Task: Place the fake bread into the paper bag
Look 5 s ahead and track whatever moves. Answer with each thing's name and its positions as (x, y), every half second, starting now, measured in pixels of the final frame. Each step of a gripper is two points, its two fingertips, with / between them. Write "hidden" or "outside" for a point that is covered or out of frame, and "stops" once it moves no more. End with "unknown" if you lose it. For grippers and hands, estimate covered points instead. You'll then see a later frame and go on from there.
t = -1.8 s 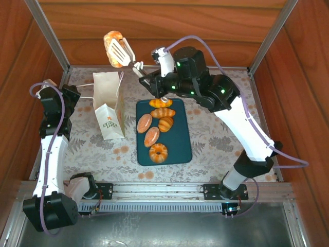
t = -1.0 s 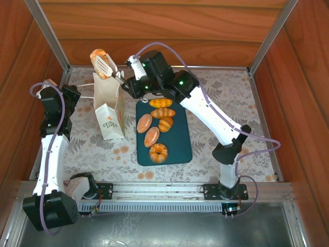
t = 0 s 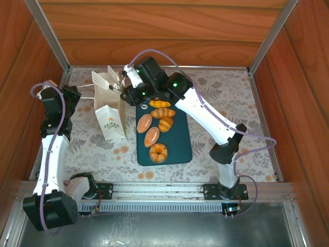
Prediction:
ring-shaped bread: (158, 153) (158, 153) (158, 153) (158, 153) (158, 153) (158, 153) (158, 153) (159, 153) (159, 153) (160, 151) (154, 136)
robot's right gripper: (122, 97)/(129, 93) (132, 87)/(140, 82) (165, 111)/(173, 107) (175, 138)/(183, 135) (178, 149)/(185, 146) (176, 153)/(183, 150) (177, 158)/(183, 154) (177, 160)/(183, 156) (177, 160)/(182, 157) (179, 158)/(183, 156) (179, 150)/(182, 148)

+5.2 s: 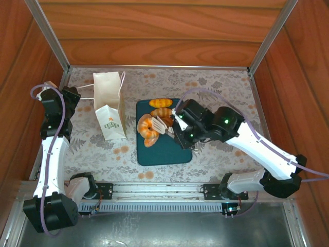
ring-shaped bread: (150, 128) (127, 95) (112, 86) (101, 81) (107, 90) (114, 100) stops
robot's right gripper: (175, 141)/(179, 139) (161, 116)/(165, 114) (139, 94)/(143, 91) (131, 98)/(134, 95) (132, 104)/(137, 100) (131, 104)/(138, 99) (139, 91)/(145, 86) (172, 90)/(179, 88) (173, 113)/(180, 112) (167, 136)/(173, 135) (163, 139)/(171, 139)

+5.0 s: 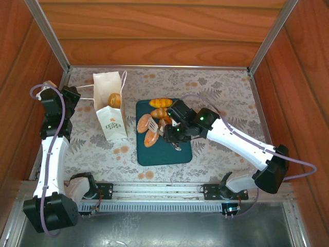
oval sugared bread: (152, 137) (152, 137) (152, 137) (152, 137) (154, 137) (150, 124) (143, 106) (129, 89) (115, 79) (110, 81) (106, 92)
robot's right gripper: (163, 139)/(171, 139) (161, 143)/(169, 143) (160, 145)/(168, 145) (158, 146)/(167, 146) (160, 146)/(166, 147) (165, 143)/(170, 143) (159, 125)/(164, 124) (155, 114)/(159, 113) (137, 101)/(142, 99) (129, 100)/(134, 98) (126, 110)/(132, 106)

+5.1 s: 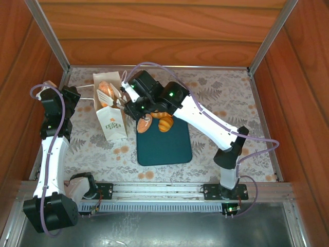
robot's right gripper: (126, 111)/(133, 107) (125, 110)/(133, 105) (128, 101)/(136, 96) (163, 91)/(173, 88) (174, 106)/(183, 106) (171, 117)/(179, 119) (169, 124)/(177, 126) (169, 129)/(177, 131) (167, 131)/(175, 133) (170, 132)/(175, 133) (173, 131)/(177, 132)

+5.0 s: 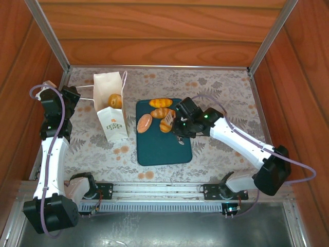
small striped croissant: (167, 125) (161, 109) (151, 77) (130, 71) (107, 71) (108, 85) (108, 95) (108, 98) (108, 101) stops
robot's right gripper: (173, 131)/(177, 132) (172, 121)/(175, 123) (166, 95)/(170, 97) (147, 71)/(151, 72) (129, 84)/(133, 84) (127, 96)/(132, 96) (126, 100)/(133, 100) (126, 98)/(133, 98) (126, 91)/(133, 90) (164, 80)/(171, 81) (172, 105)/(179, 107)

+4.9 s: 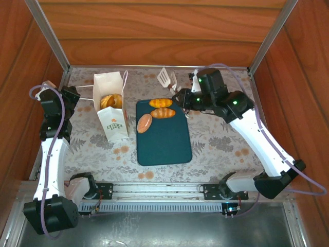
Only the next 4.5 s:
oval sugared bread: (144, 123) (144, 123) (144, 123) (144, 123) (144, 123) (144, 123) (146, 121) (151, 104) (158, 75) (154, 50)
robot's right gripper: (173, 98)/(179, 100) (167, 117)/(174, 118) (158, 124)/(166, 126) (154, 128)/(162, 130) (152, 130)/(160, 132) (151, 130)/(158, 132) (153, 130)/(158, 131) (160, 125)/(164, 126) (167, 94)/(171, 95) (166, 76)/(170, 77)

